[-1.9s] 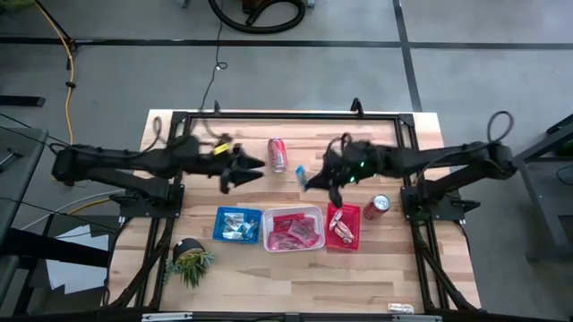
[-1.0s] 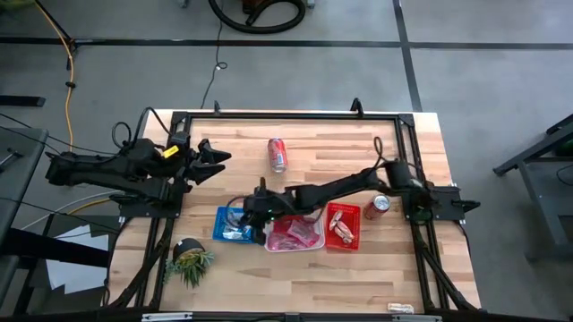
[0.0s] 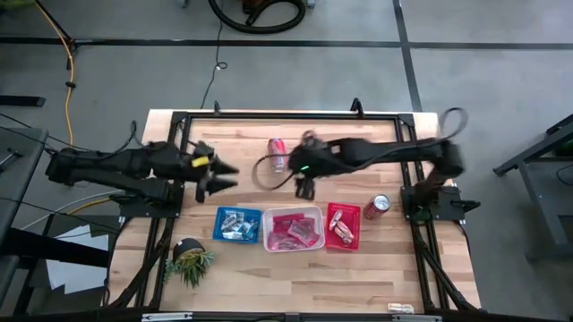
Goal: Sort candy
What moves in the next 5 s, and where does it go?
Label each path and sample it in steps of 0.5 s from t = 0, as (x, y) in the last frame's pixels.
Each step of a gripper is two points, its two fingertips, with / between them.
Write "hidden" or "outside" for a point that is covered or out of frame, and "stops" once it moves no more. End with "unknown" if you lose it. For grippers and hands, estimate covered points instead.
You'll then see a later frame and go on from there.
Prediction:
blue candy packet: (231, 221) (231, 221) (231, 221) (231, 221) (231, 221) (231, 221) (231, 221) (236, 222) (241, 222) stops
potted succulent plant: (190, 260) (190, 260) (190, 260) (184, 250) (182, 231) (184, 230) (184, 230) (196, 241) (208, 251) (213, 256) (214, 256)
robot's left gripper: (239, 172)/(238, 183) (190, 256)/(190, 257) (189, 264)/(189, 264) (176, 237)/(176, 237) (171, 219)/(171, 219) (164, 216)/(164, 216) (172, 214)/(172, 214) (191, 232)/(191, 232) (192, 229)/(192, 229) (207, 255)/(207, 255) (193, 247)/(193, 247)
robot's right gripper: (292, 180)/(295, 165) (325, 172)/(326, 172) (324, 171)/(324, 171) (324, 172)/(324, 172) (305, 179)/(305, 179) (290, 182)/(290, 182) (290, 184)/(290, 184) (290, 188)/(290, 188) (290, 189)/(290, 189) (276, 223)/(276, 223) (247, 248)/(247, 248)

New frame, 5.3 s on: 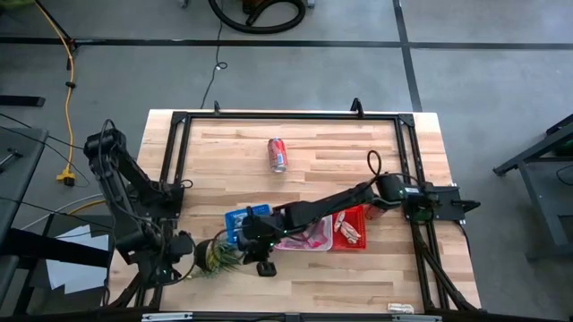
potted succulent plant: (216, 256) (217, 256) (220, 257) (223, 259) (225, 263) (226, 264) (226, 264) (226, 262) (220, 259) (217, 259) (215, 260)
robot's left gripper: (180, 256)/(180, 256) (190, 262)/(190, 262) (200, 259)/(200, 259) (206, 256)/(206, 256) (190, 260)/(190, 260) (197, 255)/(197, 255) (201, 259)/(201, 259) (213, 255)/(213, 255) (201, 257)/(201, 257) (198, 255)/(198, 255) (188, 252)/(188, 252)
robot's right gripper: (245, 263)/(245, 263) (233, 258)/(233, 258) (226, 255)/(226, 255) (215, 254)/(215, 254) (217, 252)/(217, 252) (236, 270)/(236, 270) (237, 271)/(237, 271) (233, 272)/(233, 272) (217, 261)/(217, 261) (210, 252)/(210, 252) (215, 219)/(215, 219)

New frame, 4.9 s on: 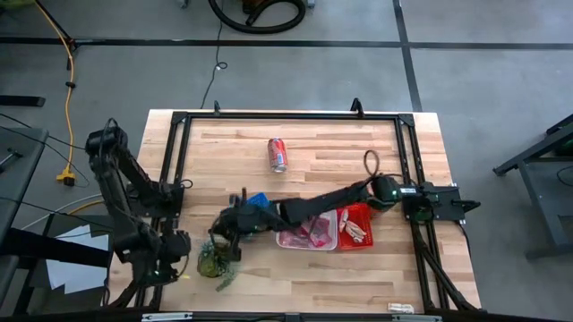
red soda can: (278, 155) (278, 155) (278, 155) (278, 155) (278, 155) (278, 155) (278, 155) (277, 154) (275, 146) (283, 125) (284, 127)
robot's left gripper: (186, 254)/(186, 254) (219, 191)/(219, 191) (248, 152)/(248, 152) (243, 139)/(243, 139) (235, 140)/(235, 140) (230, 132)/(230, 132) (230, 132)/(230, 132) (230, 132)/(230, 132) (230, 131)/(230, 131) (241, 121)/(243, 127) (258, 118)/(260, 135)
robot's right gripper: (209, 232)/(209, 232) (260, 164)/(260, 164) (293, 136)/(294, 135) (280, 148)/(282, 147) (273, 153)/(287, 145) (266, 153)/(282, 149) (271, 157)/(287, 153) (272, 161)/(287, 155) (270, 148)/(281, 142) (285, 128)/(293, 115) (287, 136)/(292, 121)

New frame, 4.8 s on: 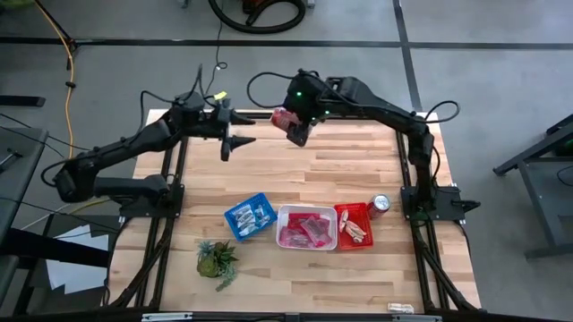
red soda can: (287, 122) (279, 135) (281, 123) (277, 125) (275, 128) (274, 131) (274, 131) (282, 131) (285, 136) (263, 143) (245, 150)
robot's left gripper: (254, 123)/(255, 138) (258, 112)/(261, 131) (258, 117)/(261, 136) (261, 114)/(264, 132) (264, 112)/(267, 130) (270, 123)/(270, 142) (271, 125)/(271, 144) (251, 116)/(253, 134) (235, 114)/(240, 130) stops
robot's right gripper: (289, 129)/(296, 116) (282, 142)/(285, 126) (285, 134)/(288, 118) (281, 135)/(284, 118) (282, 140)/(284, 123) (283, 143)/(282, 125) (282, 140)/(282, 122) (283, 132)/(287, 116) (292, 149)/(297, 138) (257, 156)/(263, 145) (237, 154)/(246, 144)

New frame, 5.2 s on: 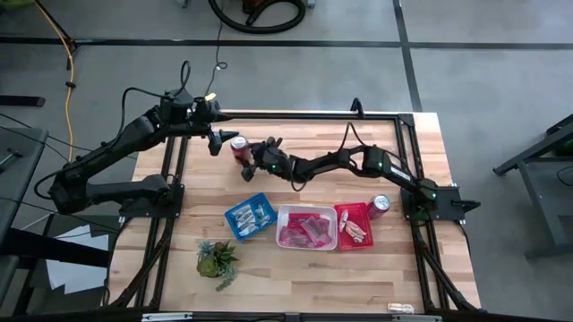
robot's left gripper: (232, 118)/(238, 132) (232, 118)/(238, 132) (232, 118)/(238, 132) (232, 118)/(238, 132) (228, 107)/(235, 121) (240, 109)/(244, 121) (263, 139)/(263, 141) (257, 170)/(257, 170) (228, 177)/(228, 177) (229, 170)/(229, 170) (233, 173)/(233, 173)
robot's right gripper: (237, 155)/(245, 145) (237, 158)/(247, 148) (235, 163)/(244, 152) (233, 167)/(245, 153) (246, 164)/(252, 144) (298, 153)/(299, 133) (332, 166)/(334, 147) (327, 140)/(326, 136) (325, 145)/(323, 144) (326, 181)/(324, 175) (368, 184)/(365, 169)

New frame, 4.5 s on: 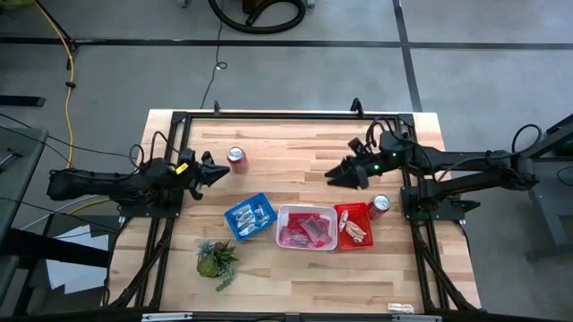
robot's right gripper: (326, 181)/(324, 175) (368, 184)/(365, 169) (372, 170)/(367, 161) (362, 178)/(362, 178) (355, 183)/(355, 182) stops

